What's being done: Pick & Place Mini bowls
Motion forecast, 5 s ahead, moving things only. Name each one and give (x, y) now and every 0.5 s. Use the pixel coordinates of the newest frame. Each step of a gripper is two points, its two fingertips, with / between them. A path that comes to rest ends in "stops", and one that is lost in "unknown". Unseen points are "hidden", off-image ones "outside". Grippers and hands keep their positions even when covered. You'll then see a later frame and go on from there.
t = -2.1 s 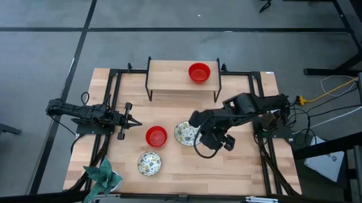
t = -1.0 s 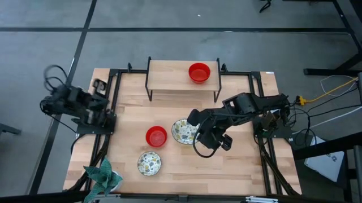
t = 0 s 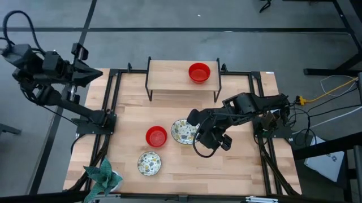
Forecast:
robot's left gripper: (105, 73)/(105, 73) (123, 92)/(123, 92) (148, 109)/(147, 110) (162, 127)/(157, 132) (175, 129)/(169, 133) (176, 135)/(171, 139) (180, 136)/(174, 140) (179, 136)/(175, 139) (177, 137)/(175, 138) (175, 140)/(175, 140) (175, 140)/(175, 140)

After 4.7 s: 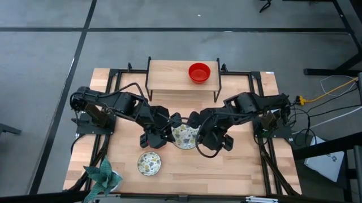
white floral patterned bowl: (184, 136) (183, 134) (182, 126) (182, 113) (177, 94) (168, 68) (169, 65) (169, 67) (168, 68) (167, 69) (167, 71)
robot's left gripper: (175, 140)/(175, 140) (175, 140)/(175, 140) (175, 133)/(175, 133) (174, 122)/(174, 122) (170, 103)/(170, 103) (165, 74)/(165, 74) (167, 74)/(167, 74) (168, 76)/(168, 76) (168, 75)/(168, 75) (167, 77)/(167, 77) (168, 79)/(168, 80)
robot's right gripper: (198, 142)/(196, 141) (196, 142)/(192, 139) (196, 143)/(190, 137) (193, 129)/(187, 123) (201, 121)/(196, 114) stops

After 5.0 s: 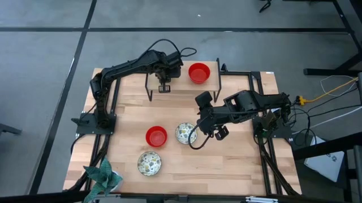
robot's left gripper: (168, 79)/(168, 80) (168, 80)/(168, 82) (164, 78)/(164, 84) (161, 92)/(160, 99) (160, 113)/(158, 120) (158, 120)/(156, 126) (153, 124)/(151, 130) (149, 122)/(150, 127) (146, 122)/(149, 126) (148, 128)/(151, 132) (149, 128)/(152, 132)

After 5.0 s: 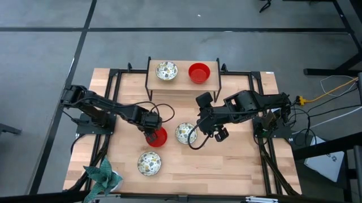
small red bowl: (157, 136) (157, 136) (157, 137) (157, 137) (158, 137) (164, 132) (170, 128) (174, 123) (171, 120) (169, 117) (168, 118)
robot's left gripper: (149, 128)/(152, 132) (150, 127)/(152, 131) (150, 127)/(152, 131) (151, 130)/(151, 130) (153, 127)/(153, 127) (165, 118)/(165, 118) (172, 113)/(172, 113) (172, 114)/(172, 114) (168, 112)/(168, 112) (163, 110)/(163, 110) (163, 110)/(163, 110)
robot's right gripper: (202, 123)/(198, 115) (202, 123)/(198, 115) (202, 123)/(198, 115) (202, 123)/(198, 115) (202, 123)/(198, 115) (203, 129)/(199, 122) (201, 131)/(195, 124) (194, 129)/(189, 122) (192, 130)/(186, 125) (184, 124)/(178, 119) (181, 124)/(175, 119)

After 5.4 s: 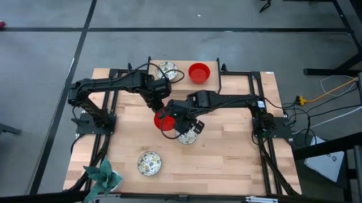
small red bowl: (166, 119) (165, 121) (164, 119) (163, 117) (163, 112) stops
robot's left gripper: (161, 111)/(161, 111) (160, 112)/(160, 112) (158, 114)/(158, 114) (158, 111)/(158, 111) (156, 105)/(156, 105) (161, 107)/(161, 107) (163, 108)/(163, 108) (162, 108)/(162, 109) (161, 107)/(164, 111) (156, 104)/(160, 109) (158, 101)/(161, 107)
robot's right gripper: (181, 124)/(175, 120) (183, 123)/(177, 119) (184, 123)/(178, 119) (189, 123)/(183, 118) (180, 123)/(174, 118) (179, 119)/(174, 114) (179, 118)/(174, 114) (177, 118)/(177, 118) stops

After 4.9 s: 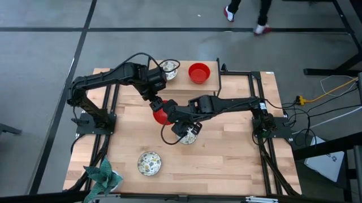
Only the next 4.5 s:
small red bowl: (165, 113) (169, 113) (174, 112) (178, 111) (182, 104) (186, 90) (193, 75) (198, 67) stops
robot's left gripper: (156, 102)/(160, 107) (158, 100)/(163, 107) (159, 102)/(163, 111) (147, 103)/(149, 113) (146, 113)/(145, 124) (152, 111)/(152, 122) (150, 100)/(150, 113) (153, 106)/(152, 118) stops
robot's right gripper: (175, 118)/(175, 118) (178, 118)/(178, 118) (180, 120)/(180, 120) (188, 119)/(188, 119) (189, 113)/(189, 113) (193, 99)/(193, 99) (198, 84)/(198, 83) (203, 73)/(203, 73) stops

